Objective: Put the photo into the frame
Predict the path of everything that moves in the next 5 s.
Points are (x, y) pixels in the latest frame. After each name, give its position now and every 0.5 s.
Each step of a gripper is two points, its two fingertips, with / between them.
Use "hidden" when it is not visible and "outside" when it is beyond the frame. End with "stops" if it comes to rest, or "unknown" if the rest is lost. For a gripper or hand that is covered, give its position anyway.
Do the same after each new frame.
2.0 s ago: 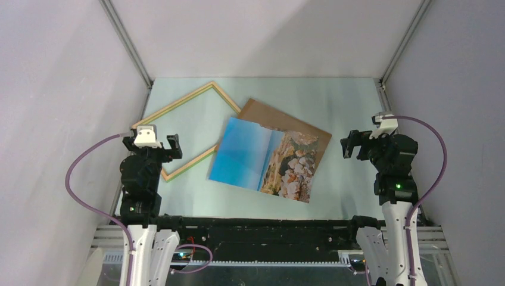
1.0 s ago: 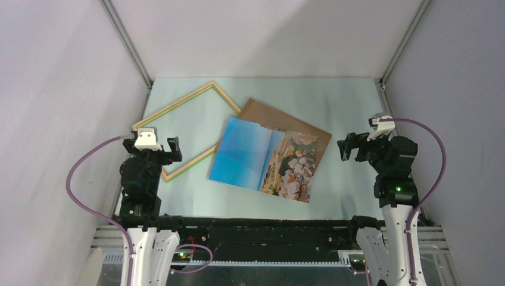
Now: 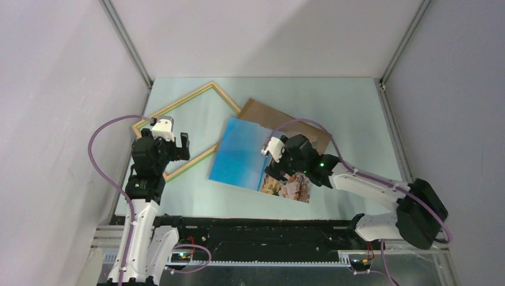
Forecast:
wooden picture frame: (190, 130) (190, 130) (190, 130) (190, 130) (190, 130) (190, 130) (190, 130) (190, 132) (192, 133) (198, 133) (203, 133)
seaside photo: (267, 159) (267, 159) (267, 159) (267, 159) (267, 159) (267, 159) (267, 159) (267, 159) (268, 157) (275, 156) (283, 156)
brown backing board: (273, 145) (273, 145) (273, 145) (273, 145) (273, 145) (273, 145) (273, 145) (273, 144) (274, 143) (279, 140) (285, 139)
clear plastic sheet: (267, 154) (267, 154) (267, 154) (267, 154) (267, 154) (267, 154) (267, 154) (267, 154) (268, 152) (275, 150) (282, 150)
robot's left gripper: (163, 138)/(188, 141) (162, 137)/(187, 139) (169, 140)/(192, 143) (185, 142)/(205, 148) (194, 144)/(210, 153) (199, 148)/(210, 154) (203, 153)/(212, 158) (207, 155)/(210, 157) (212, 155)/(214, 157) (223, 150)/(226, 151) (235, 146)/(237, 146)
robot's right gripper: (272, 174)/(282, 153) (245, 182)/(251, 160) (230, 165)/(239, 145) (239, 146)/(254, 131) (249, 143)/(264, 129) (256, 143)/(271, 129) (257, 143)/(272, 129) (257, 142)/(272, 129) (262, 141)/(278, 128) (272, 138)/(288, 127) (276, 135)/(293, 125)

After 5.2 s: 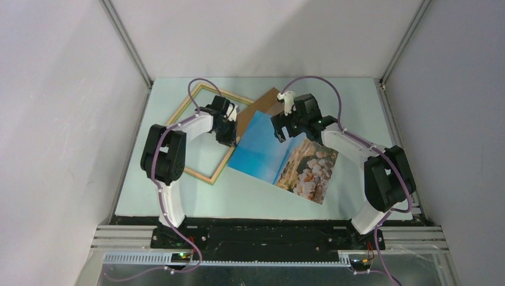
wooden picture frame: (206, 133) (195, 135) stops
seaside photo: (286, 156) (282, 158) (280, 158) (280, 158) (280, 158) (280, 158) (281, 158) (283, 157) (289, 154) (295, 152) (296, 152)
brown backing board: (287, 138) (282, 137) (280, 137) (280, 137) (280, 137) (280, 137) (282, 136) (284, 135) (291, 133) (298, 131) (298, 131)
clear plastic sheet: (286, 149) (281, 149) (279, 149) (279, 149) (279, 149) (279, 149) (281, 148) (283, 147) (289, 145) (295, 142) (296, 142)
robot's left gripper: (233, 146)/(235, 146) (221, 146)/(224, 145) (226, 145)/(228, 145) stops
robot's right gripper: (276, 134)/(293, 124) (258, 131)/(274, 119) (241, 130)/(255, 118) (233, 140)/(246, 126) (232, 134)/(246, 121) (234, 139)/(248, 127) (236, 139)/(250, 127) (241, 132)/(255, 121) (246, 128)/(261, 117) (258, 121)/(274, 111) (264, 120)/(281, 112)

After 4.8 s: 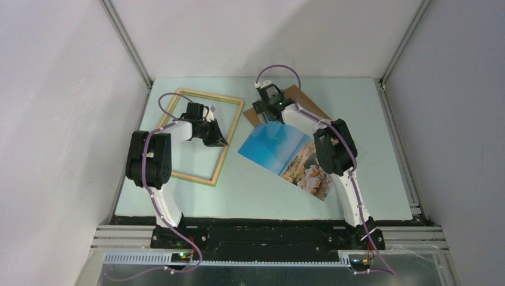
wooden picture frame: (197, 137) (198, 137) (200, 139) (203, 140) (206, 140) stops
seaside photo: (296, 152) (296, 152) (296, 152) (299, 151) (303, 151) stops
robot's left gripper: (226, 145)/(227, 145) (227, 145)/(228, 145) (231, 146)/(231, 145) (231, 145)/(231, 145) (237, 145)/(237, 145) (243, 144)/(244, 143) (233, 147)/(249, 140) (258, 141)/(274, 138) (268, 152)/(283, 149) stops
robot's right gripper: (266, 119)/(283, 111) (259, 122)/(276, 114) (273, 121)/(291, 112) (288, 124)/(306, 116) (297, 125)/(316, 118) (307, 126)/(327, 120) (325, 130)/(345, 125) (337, 135)/(358, 132) (343, 136)/(362, 135) (342, 135)/(360, 136) (339, 136)/(355, 138)

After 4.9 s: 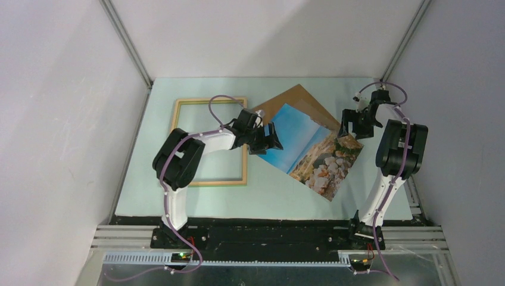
seaside photo: (306, 150) (306, 150) (307, 151) (305, 154) (303, 157) (301, 157) stops
clear plastic sheet: (302, 141) (302, 141) (302, 141) (300, 142) (298, 143) (297, 142) (296, 142) (296, 141) (293, 138) (289, 133) (284, 129)
robot's left gripper: (266, 152)/(282, 148) (264, 152)/(279, 147) (263, 150)/(277, 144) (264, 150)/(275, 142) (263, 150)/(274, 141) (269, 141)/(277, 135) (274, 137)/(278, 134) (277, 132)/(277, 132) (274, 127)/(274, 127) (262, 125)/(262, 125) (257, 127)/(257, 127)
robot's right gripper: (339, 136)/(355, 138) (338, 136)/(354, 138) (336, 138)/(351, 139) (334, 141)/(349, 143) (330, 145)/(345, 147) (330, 146)/(345, 148) (329, 146)/(343, 149) (327, 143)/(344, 147) (331, 129)/(348, 131) (317, 129)/(331, 128) (307, 142)/(315, 139)

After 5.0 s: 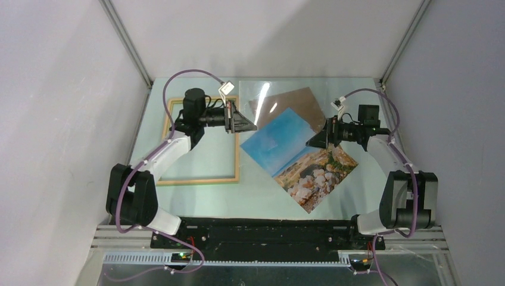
clear plastic sheet: (284, 129) (281, 125) (279, 124) (279, 127) (278, 133) (279, 133) (282, 132) (285, 131) (286, 134) (274, 133) (250, 130)
robot's left gripper: (257, 127)/(257, 127) (251, 121)/(251, 121) (248, 120)/(249, 121) (245, 120)/(249, 120) (247, 122)/(247, 122) (248, 119)/(248, 119) (248, 118)/(250, 117) (253, 121)/(255, 119) (257, 123)/(258, 122) (249, 119)/(249, 119) (213, 112)/(213, 112)
robot's right gripper: (306, 143)/(314, 139) (309, 138)/(310, 137) (311, 134)/(311, 134) (310, 122)/(310, 122) (309, 118)/(309, 118) (303, 122)/(303, 122) (307, 120)/(307, 120) (312, 114)/(312, 114) (315, 115)/(315, 115) (310, 120)/(314, 122) (299, 128)/(309, 125)

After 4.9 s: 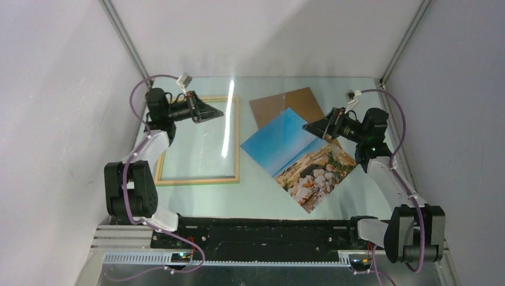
wooden picture frame: (200, 140) (200, 140) (200, 140) (200, 140) (200, 140) (200, 140) (200, 140) (204, 141) (213, 146) stops
seaside photo: (299, 158) (299, 158) (299, 158) (299, 158) (299, 158) (299, 158) (299, 158) (303, 158) (312, 160) stops
clear plastic sheet: (254, 129) (238, 132) (225, 134) (215, 136) (206, 139) (201, 140) (200, 141) (204, 141) (213, 146) stops
robot's left gripper: (223, 113)/(223, 113) (201, 113)/(201, 113) (196, 125)/(196, 125) (183, 131)/(183, 131) (175, 138)/(175, 138) (170, 140)/(170, 140) (171, 140)/(171, 140) (177, 138)/(177, 138) (184, 136)/(184, 136) (189, 131)/(189, 131) (189, 124)/(189, 124)
robot's right gripper: (303, 125)/(312, 124) (291, 131)/(302, 126) (281, 131)/(295, 125) (256, 132)/(272, 125) (237, 134)/(251, 128) (234, 137)/(246, 133) (235, 139)/(244, 136) (241, 139)/(244, 138) (251, 141)/(254, 141) (251, 142)/(259, 140) (254, 144)/(261, 142)

